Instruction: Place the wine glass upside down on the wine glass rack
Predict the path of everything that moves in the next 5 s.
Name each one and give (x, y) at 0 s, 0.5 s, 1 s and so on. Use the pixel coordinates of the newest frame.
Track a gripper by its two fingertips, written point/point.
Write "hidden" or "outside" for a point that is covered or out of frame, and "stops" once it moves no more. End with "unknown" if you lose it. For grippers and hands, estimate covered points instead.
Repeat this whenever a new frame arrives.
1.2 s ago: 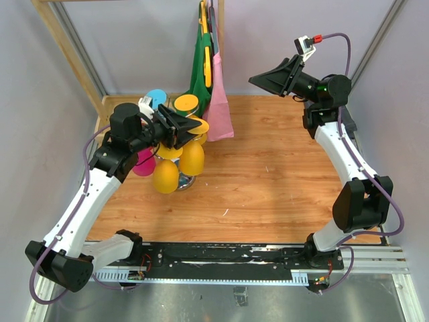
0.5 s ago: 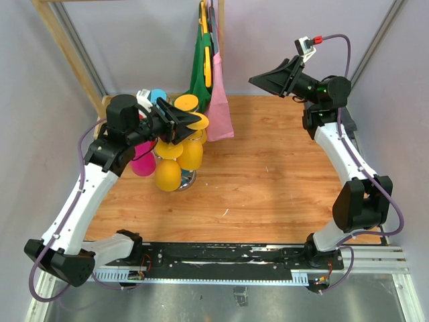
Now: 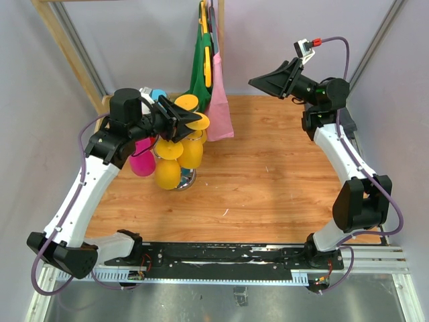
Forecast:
robot's left gripper: (197, 127)/(201, 117) (195, 131)/(199, 121) (194, 129)/(199, 119) (194, 132)/(199, 121) (193, 135)/(198, 125) (193, 131)/(198, 120) (192, 133)/(198, 123) (189, 137)/(195, 126) (188, 136)/(194, 125) (171, 124)/(183, 114) (141, 124)/(159, 116)
robot's right gripper: (252, 81)/(249, 81) (253, 81)/(249, 81) (252, 83)/(248, 83) (252, 83)/(248, 83) (252, 83)/(248, 83) (248, 93)/(246, 94) (236, 105)/(234, 105) (235, 106)/(233, 106) (235, 107)/(233, 107) (235, 108)/(240, 106) (238, 114)/(246, 111)

